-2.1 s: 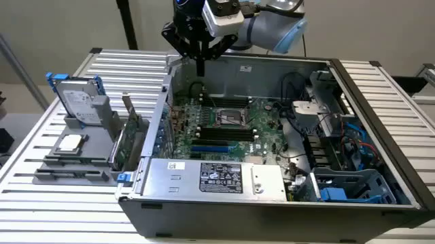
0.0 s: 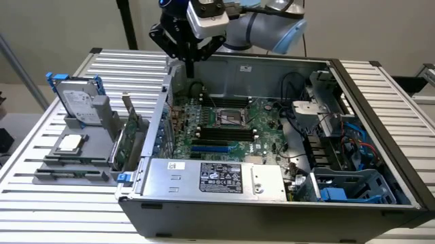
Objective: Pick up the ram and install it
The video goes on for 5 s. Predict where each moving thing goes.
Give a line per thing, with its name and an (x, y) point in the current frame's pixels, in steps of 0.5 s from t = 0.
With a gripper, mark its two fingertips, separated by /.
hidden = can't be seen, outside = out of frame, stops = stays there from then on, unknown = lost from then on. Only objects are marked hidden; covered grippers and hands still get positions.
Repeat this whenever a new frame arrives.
gripper: (190, 74)/(190, 74) (178, 75)/(178, 75) (166, 78)/(166, 78) (153, 79)/(153, 79) (141, 81)/(141, 81) (128, 83)/(128, 83) (115, 85)/(115, 85) (101, 87)/(101, 87) (88, 89)/(88, 89) (74, 92)/(74, 92) (61, 96)/(61, 96)

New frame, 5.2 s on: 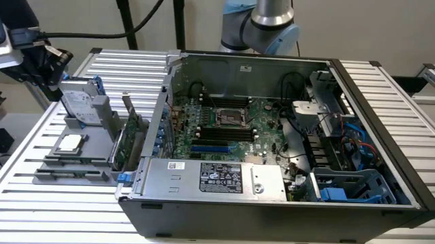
gripper: (56, 97)/(56, 97) (44, 102)/(44, 102) (39, 106)/(39, 106) stops

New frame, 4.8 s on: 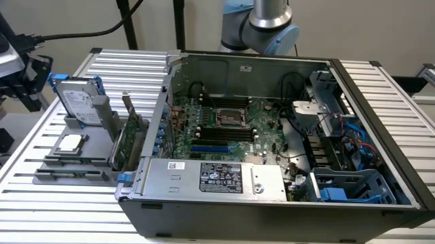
gripper: (36, 107)/(36, 107) (36, 107)/(36, 107) (36, 107)/(36, 107) (35, 107)/(35, 107) (34, 108)/(34, 108) (34, 109)/(34, 109) (34, 111)/(34, 111) (34, 112)/(34, 112) (35, 113)/(35, 113) stops

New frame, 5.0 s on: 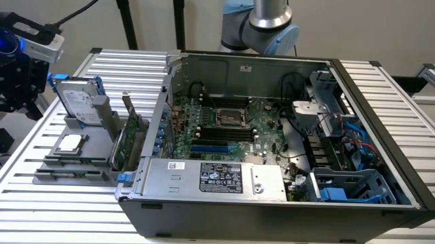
gripper: (36, 116)/(36, 116) (37, 118)/(37, 118) (38, 120)/(38, 120) (39, 124)/(39, 124) (41, 128)/(41, 128) (53, 113)/(23, 147) (56, 118)/(27, 152) (61, 122)/(34, 156) (65, 126)/(40, 161) (67, 130)/(42, 165) (68, 133)/(44, 169)

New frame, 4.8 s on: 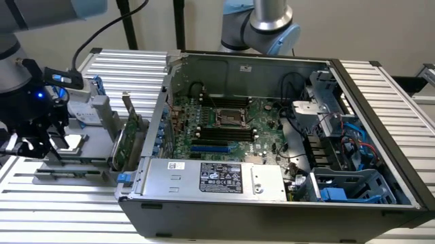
gripper: (67, 132)/(43, 167) (69, 135)/(46, 170) (70, 138)/(48, 173) (72, 141)/(50, 176) (73, 144)/(52, 179) (74, 147)/(55, 182) (76, 149)/(56, 184) (77, 152)/(59, 186) stops

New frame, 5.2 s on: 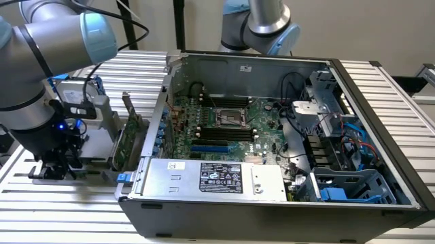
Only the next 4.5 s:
gripper: (79, 154)/(61, 188) (79, 154)/(62, 187) (77, 161)/(66, 182) (73, 173)/(73, 173) (73, 173)/(73, 173) (73, 173)/(73, 173) (73, 173)/(73, 173) (73, 173)/(73, 173) (72, 172)/(72, 172) (70, 169)/(70, 169)

